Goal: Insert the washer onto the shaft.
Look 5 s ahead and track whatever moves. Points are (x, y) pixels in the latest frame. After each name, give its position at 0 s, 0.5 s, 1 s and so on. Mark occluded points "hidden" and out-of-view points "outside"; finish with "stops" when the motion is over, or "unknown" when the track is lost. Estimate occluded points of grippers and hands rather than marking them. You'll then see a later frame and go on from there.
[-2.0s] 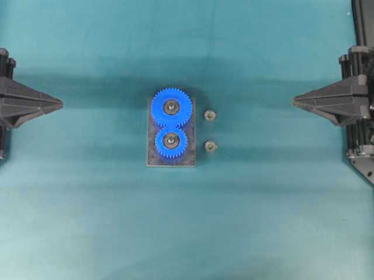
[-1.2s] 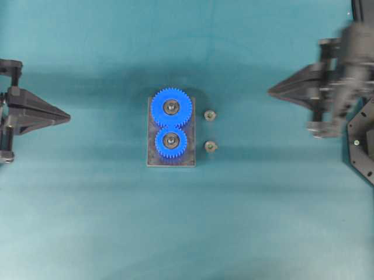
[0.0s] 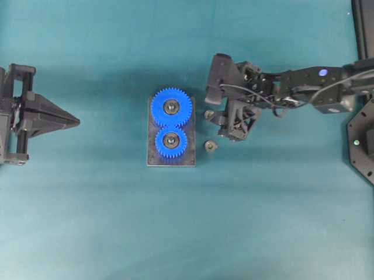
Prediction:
small metal washer: (210, 116) (210, 116) hidden hidden (168, 108) (169, 108) stops
robot's left gripper: (67, 120) (67, 120) (66, 120) (64, 119) (63, 120) (63, 120) (61, 120) (59, 120) stops
robot's right gripper: (216, 108) (216, 118) (217, 117) (204, 111) (173, 107) (174, 105) (176, 100) (178, 101) (177, 100) (176, 107) (176, 100)

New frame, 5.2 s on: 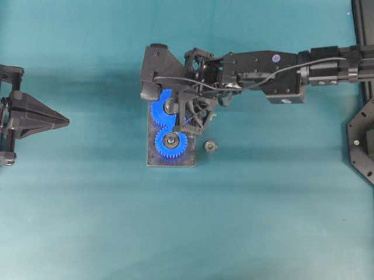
small metal washer: (210, 146) (210, 146) (210, 146) (210, 146) hidden hidden hidden hidden hidden (171, 140) (170, 140)
robot's right gripper: (176, 101) (177, 104) (175, 103) (180, 95) (215, 143) (218, 148) (217, 145) (216, 146) (200, 134) (181, 134) (178, 137)

